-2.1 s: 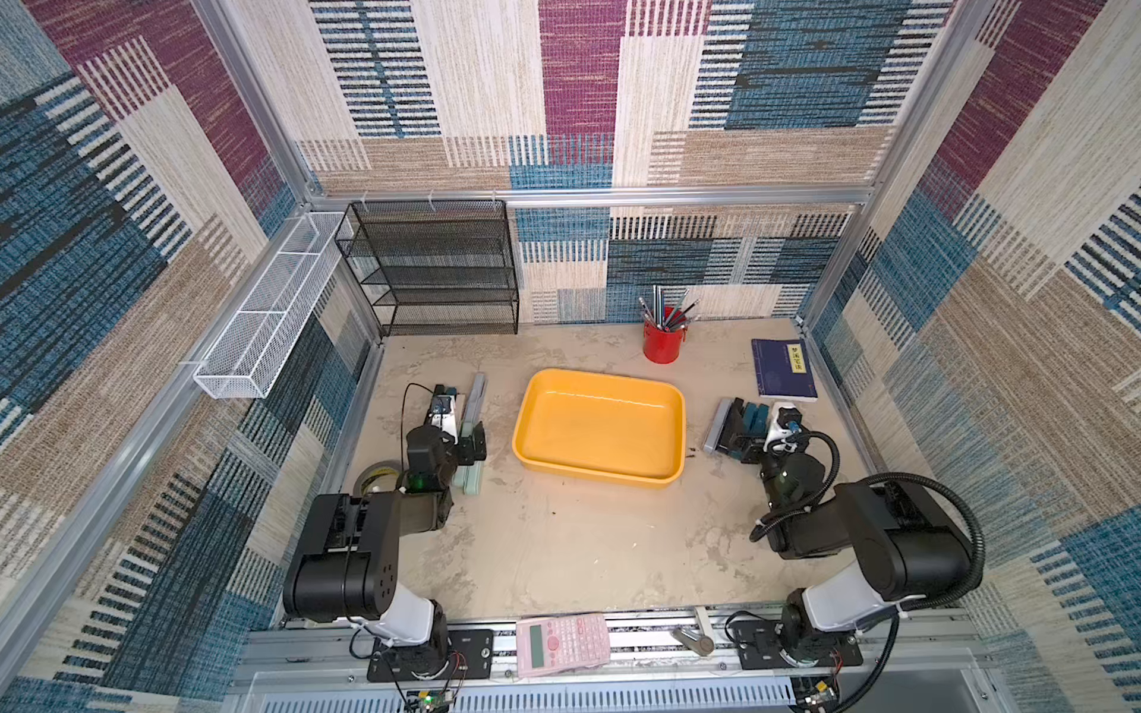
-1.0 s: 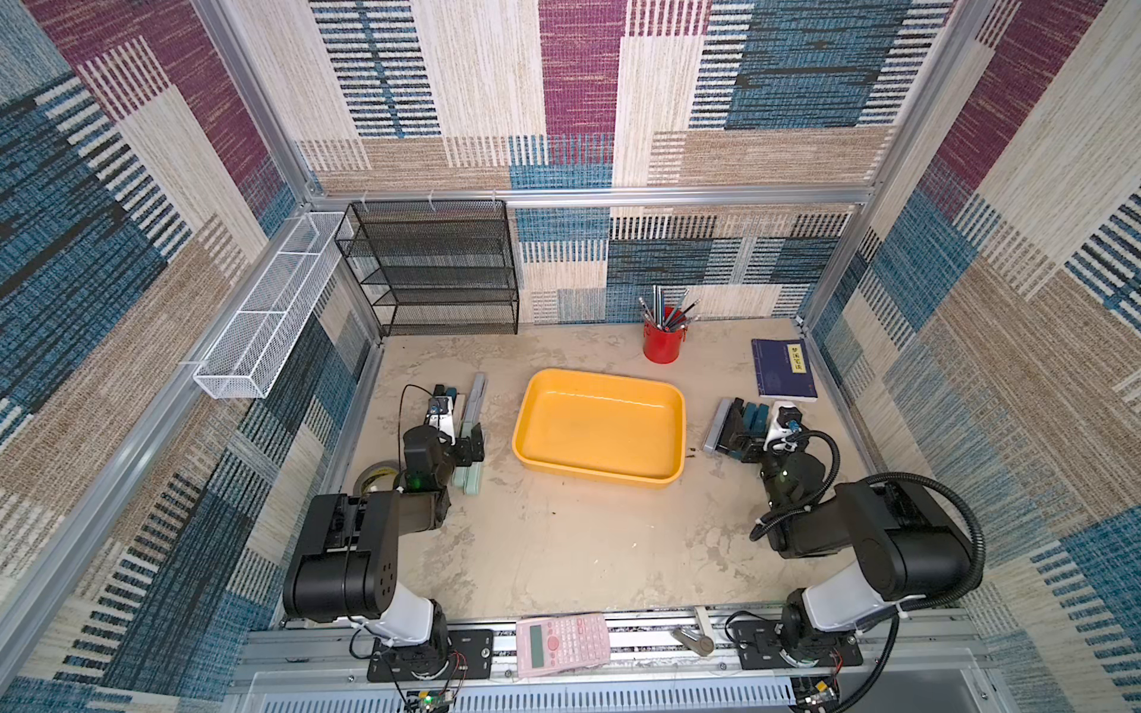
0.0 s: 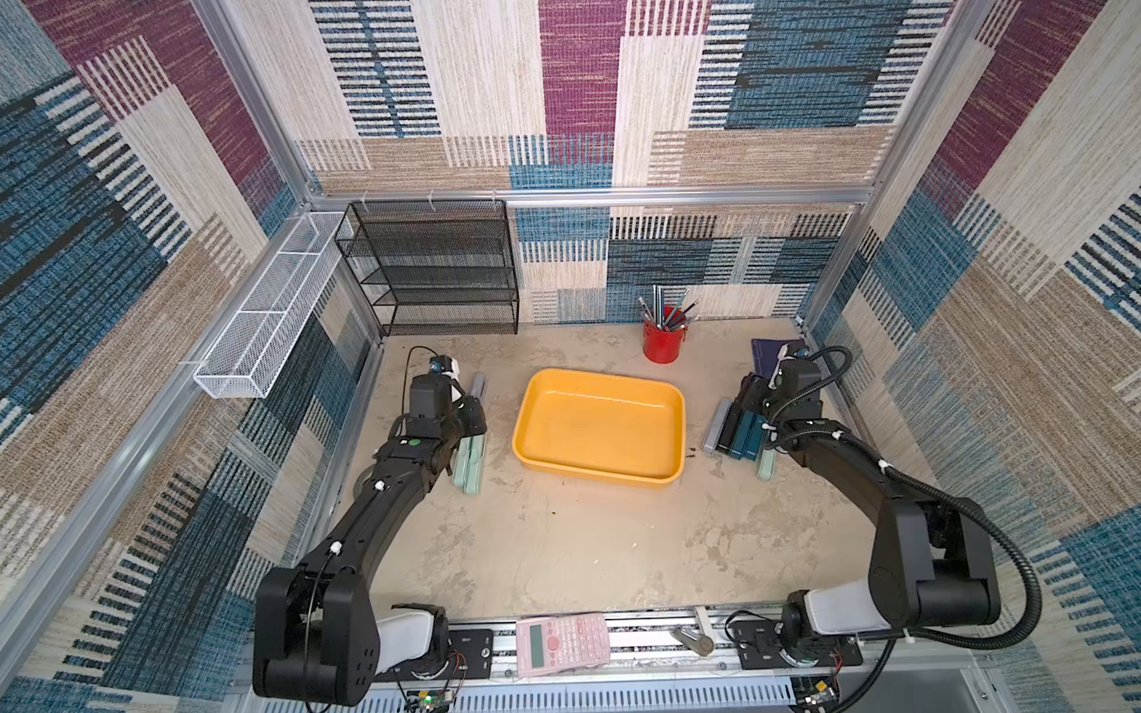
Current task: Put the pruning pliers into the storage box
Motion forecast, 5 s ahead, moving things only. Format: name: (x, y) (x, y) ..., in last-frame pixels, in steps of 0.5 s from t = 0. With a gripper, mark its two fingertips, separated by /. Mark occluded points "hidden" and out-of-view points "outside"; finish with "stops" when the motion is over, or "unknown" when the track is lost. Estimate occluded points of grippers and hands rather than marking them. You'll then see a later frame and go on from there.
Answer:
mint green pruning pliers: (770, 447) (770, 447) (770, 447) (770, 447) (770, 447) (770, 447) (774, 447) (777, 446) (776, 423) (720, 394) (644, 396)
robot's left gripper: (469, 406)/(480, 404) (510, 417)/(518, 416) (525, 420)/(530, 420) (530, 423)/(531, 423) (529, 424)/(530, 424) (515, 409)/(523, 409) (509, 417)/(521, 417) (517, 420)/(518, 420) (518, 431)/(521, 430) (528, 432)/(531, 432) (527, 435)/(530, 434)
robot's right gripper: (745, 381)/(773, 391) (763, 419)/(791, 432) (763, 440)/(788, 452) (763, 449)/(784, 460) (764, 456)/(782, 465) (764, 455)/(782, 464) (769, 456)/(782, 462) (770, 455)/(781, 460) (776, 444)/(787, 449) (716, 391)/(727, 393) (617, 407)/(627, 407)

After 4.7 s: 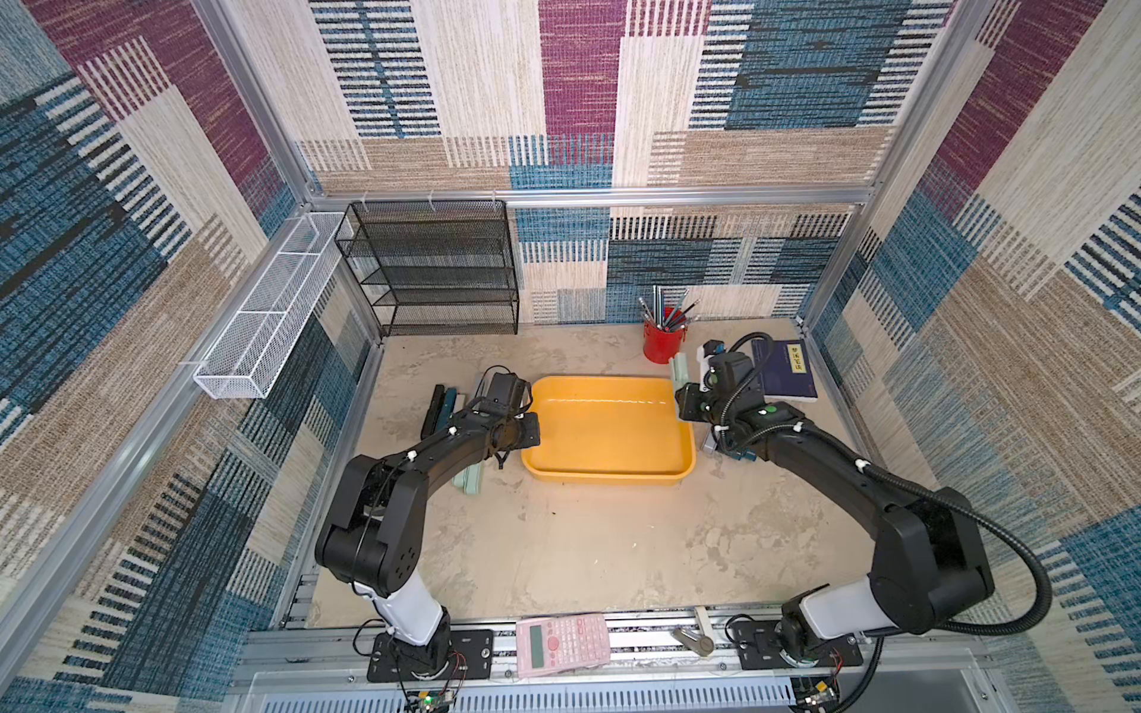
mint green pruning pliers: (683, 385) (618, 403) (565, 418) (553, 423) (545, 428) stops
robot's right gripper: (675, 395)/(686, 396) (592, 416)/(602, 417) (560, 424)/(570, 425) (547, 430)/(557, 432) (541, 424)/(554, 428) (565, 395)/(582, 400) (708, 396)/(727, 406) (755, 447)/(773, 458) (748, 449)/(766, 459) (745, 449)/(763, 458) (753, 440)/(767, 445)

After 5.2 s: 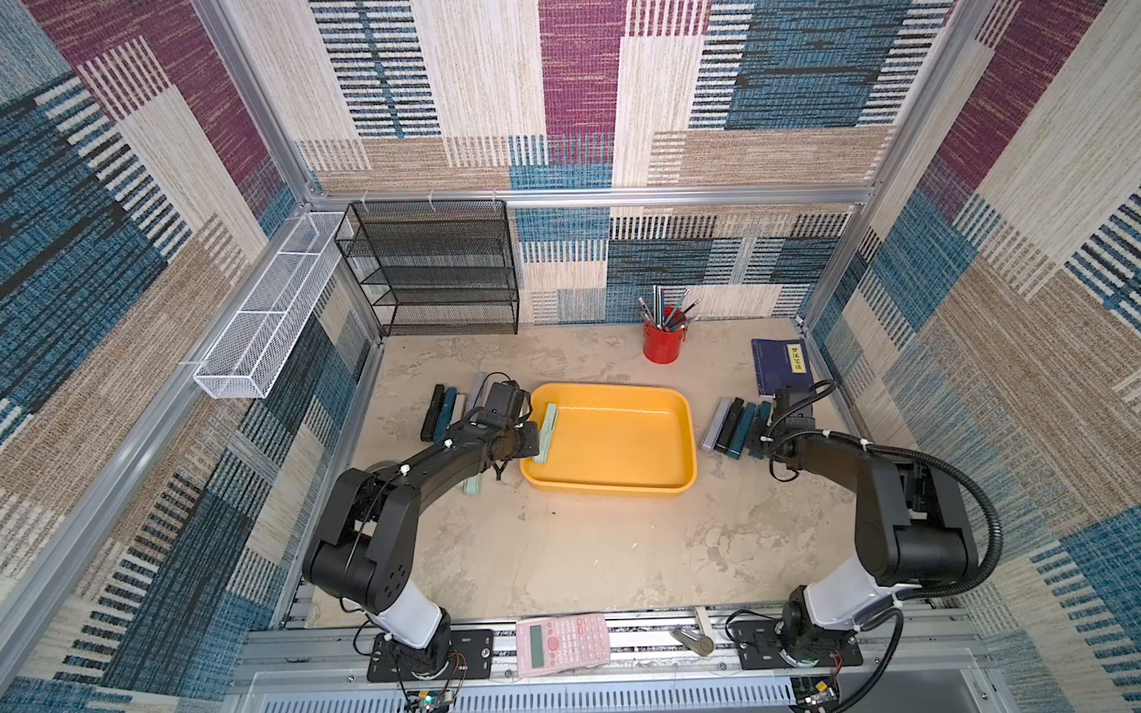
teal pruning pliers: (759, 430) (767, 424) (727, 392) (641, 404) (593, 421) (573, 429) (564, 431) (556, 433) stops
robot's right gripper: (753, 437)/(765, 442) (761, 432)/(772, 437) (720, 405)/(731, 408) (638, 420)/(649, 421) (585, 432)/(595, 432) (568, 444)/(578, 445) (558, 439)/(569, 440) (551, 438)/(565, 440) (546, 434)/(560, 437) (628, 394)/(645, 399) (724, 431)/(743, 438)

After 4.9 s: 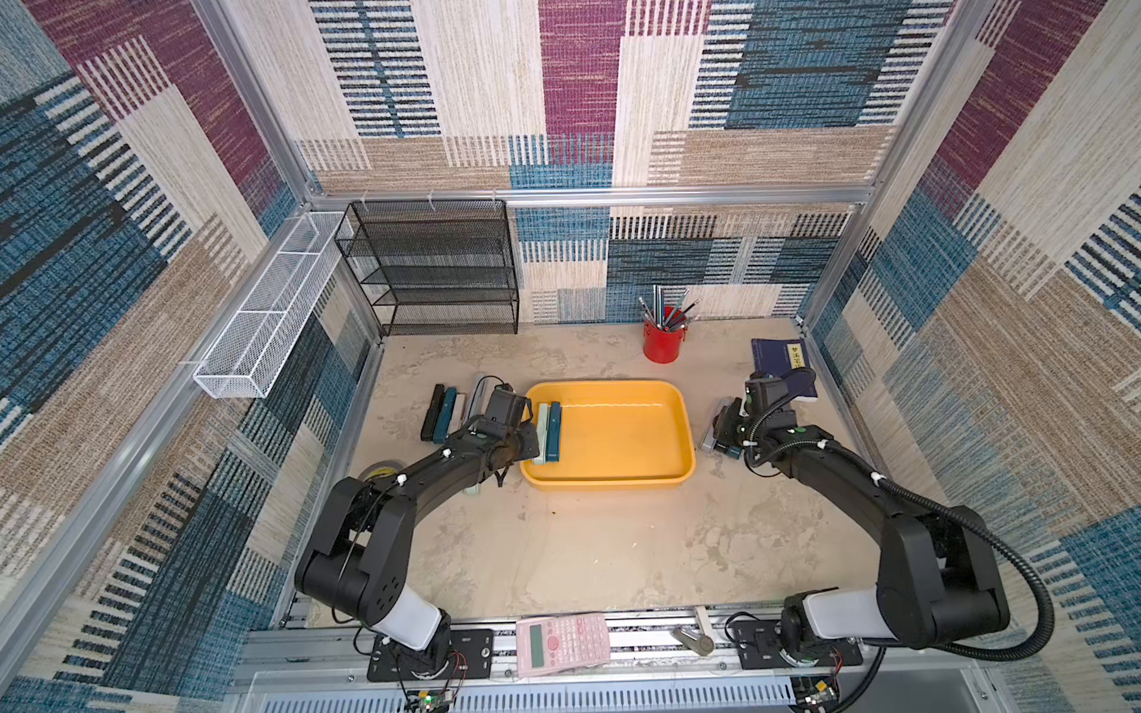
teal pruning pliers: (742, 430) (742, 430) (744, 430) (746, 430) (749, 430) (751, 411) (695, 397) (627, 404) (597, 419) (582, 424) (572, 424)
robot's right gripper: (716, 422)/(735, 429) (727, 449)/(746, 455) (724, 453)/(744, 459) (737, 449)/(755, 455) (742, 445)/(756, 450) (748, 435)/(760, 439) (687, 402)/(698, 403) (625, 422)/(636, 423) (592, 438)/(602, 439) (579, 440)/(589, 441) (568, 439)/(581, 440)

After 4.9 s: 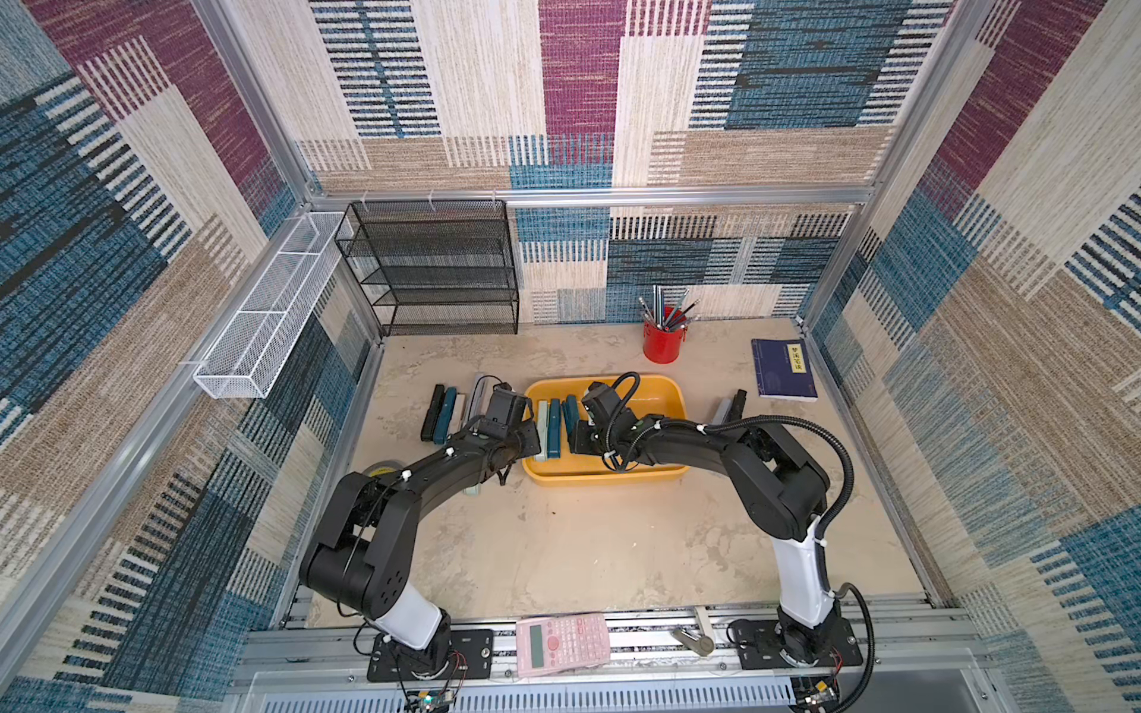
black pruning pliers: (735, 417) (735, 417) (735, 417) (735, 417) (735, 417) (735, 417) (735, 417) (736, 416) (737, 414) (741, 408) (733, 389)
robot's right gripper: (569, 438)/(581, 440) (563, 438)/(578, 440) (559, 433)/(575, 435) (565, 420)/(581, 421) (679, 392)/(697, 398) (732, 430)/(755, 438) (722, 438)/(744, 445) (724, 435)/(745, 441) (733, 429)/(744, 433) (737, 430)/(749, 433) (726, 405)/(738, 407)

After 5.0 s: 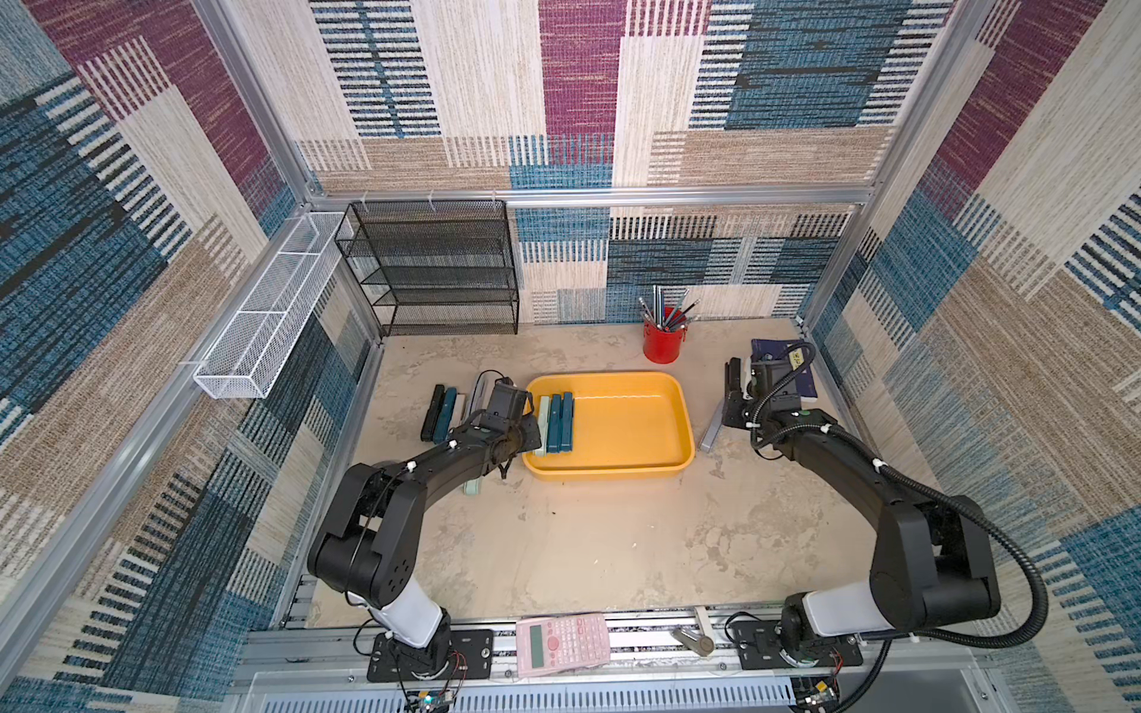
black pruning pliers: (733, 389) (660, 394) (606, 412) (588, 421) (585, 420) stops
robot's right gripper: (726, 405)/(738, 407) (658, 410)/(670, 411) (606, 429)/(616, 429) (588, 438)/(599, 439) (582, 433)/(593, 435) (578, 434)/(591, 436) (575, 432)/(588, 434) (572, 430)/(585, 433) (572, 425)/(585, 428) (640, 396)/(658, 402) (705, 411)/(731, 422)

